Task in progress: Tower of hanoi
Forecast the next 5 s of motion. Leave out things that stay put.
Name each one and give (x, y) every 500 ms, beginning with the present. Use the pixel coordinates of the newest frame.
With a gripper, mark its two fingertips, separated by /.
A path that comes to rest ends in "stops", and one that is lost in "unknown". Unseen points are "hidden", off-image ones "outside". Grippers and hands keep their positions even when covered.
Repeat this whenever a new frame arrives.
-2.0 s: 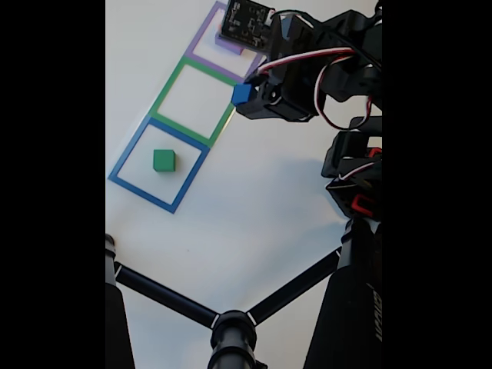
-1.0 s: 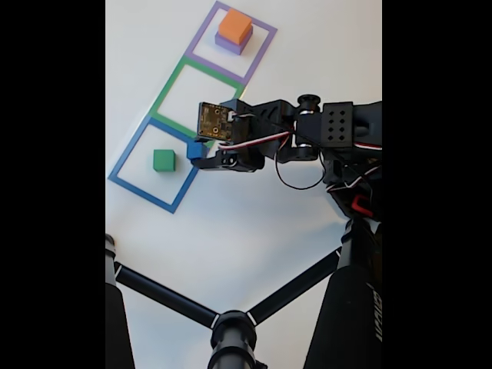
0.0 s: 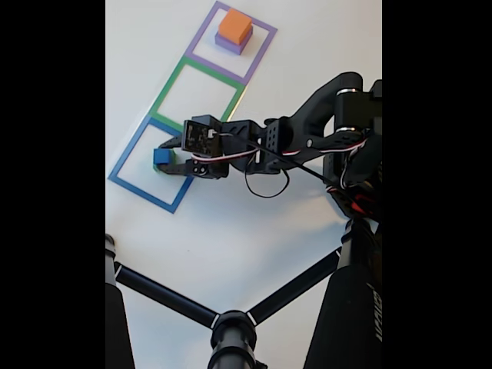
black robot gripper: (160, 147)/(158, 167) (161, 143)/(159, 168) (162, 136)/(160, 173) (189, 108)/(186, 121) (265, 67)/(259, 77) (303, 42)/(289, 56) (298, 31)/(267, 56) (276, 24)/(234, 56) (270, 20)/(228, 51) (260, 17)/(220, 48) (251, 14)/(212, 45)

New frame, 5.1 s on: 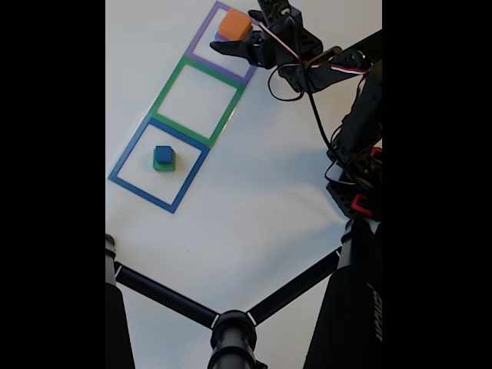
orange cube: (235, 26) (235, 26) (235, 23) (230, 25) (241, 33) (263, 55) (247, 79) (216, 95) (203, 92) (204, 96) (205, 97)
black robot gripper: (249, 13)/(211, 45) (248, 16)/(214, 44) (248, 17)/(224, 35) (244, 20)/(220, 38) (257, 21)/(233, 47) (280, 33)/(257, 72) (261, 59)/(242, 95) (228, 80)/(211, 109) (215, 80)/(198, 106) (214, 82)/(198, 108) (208, 74)/(188, 110)

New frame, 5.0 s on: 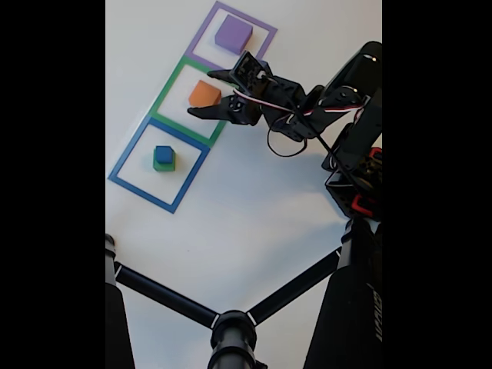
black robot gripper: (208, 74)/(188, 110) (238, 81)/(226, 106) (269, 88)/(265, 103) (270, 103)/(268, 116) (223, 117)/(217, 159) (198, 124)/(192, 173) (181, 128)/(177, 178) (164, 133)/(161, 183) (162, 139)/(161, 189) (161, 143)/(158, 184) (159, 143)/(156, 169)

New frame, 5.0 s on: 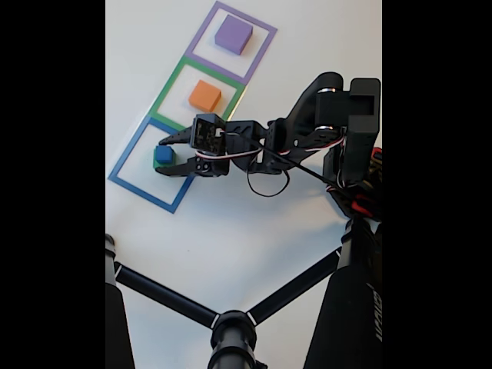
small blue cube: (164, 155) (161, 152) (159, 149) (196, 117) (252, 67) (270, 36) (253, 29) (239, 22) (234, 23) (237, 28) (238, 30)
black robot gripper: (159, 143)/(156, 169) (157, 141)/(154, 165) (154, 139)/(152, 160) (194, 106)/(188, 128) (254, 54)/(241, 79) (275, 24)/(259, 46) (259, 19)/(243, 37) (244, 14)/(228, 28) (240, 15)/(223, 27) (242, 19)/(222, 33) (245, 30)/(227, 45)

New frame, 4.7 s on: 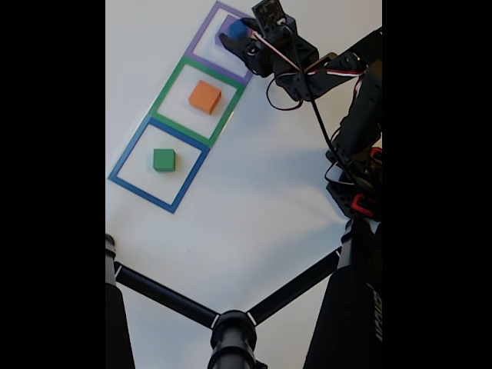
black robot gripper: (241, 20)/(220, 35) (247, 37)/(231, 51) (252, 53)/(242, 66) (252, 72)/(246, 87) (230, 96)/(222, 132) (208, 115)/(200, 165) (194, 130)/(190, 180) (184, 135)/(181, 185) (174, 141)/(172, 189) (168, 144)/(165, 180) (164, 145)/(160, 171)

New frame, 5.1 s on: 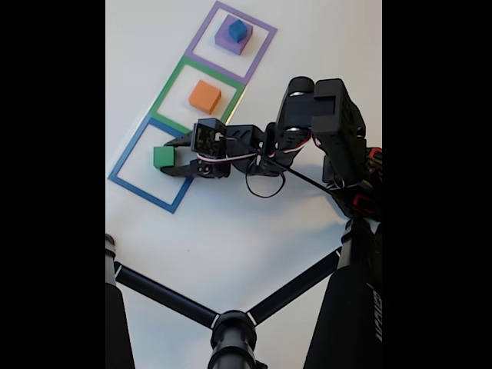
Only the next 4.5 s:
green cube: (165, 158) (163, 155) (180, 138) (230, 104) (262, 78) (229, 77) (211, 75) (208, 78) (208, 84) (208, 88)
black robot gripper: (165, 145)/(161, 169) (163, 142)/(159, 167) (183, 124)/(176, 151) (236, 89)/(224, 119) (272, 61)/(256, 93) (238, 65)/(221, 89) (219, 65)/(202, 86) (215, 68)/(199, 89) (214, 73)/(199, 95) (214, 78)/(199, 99)

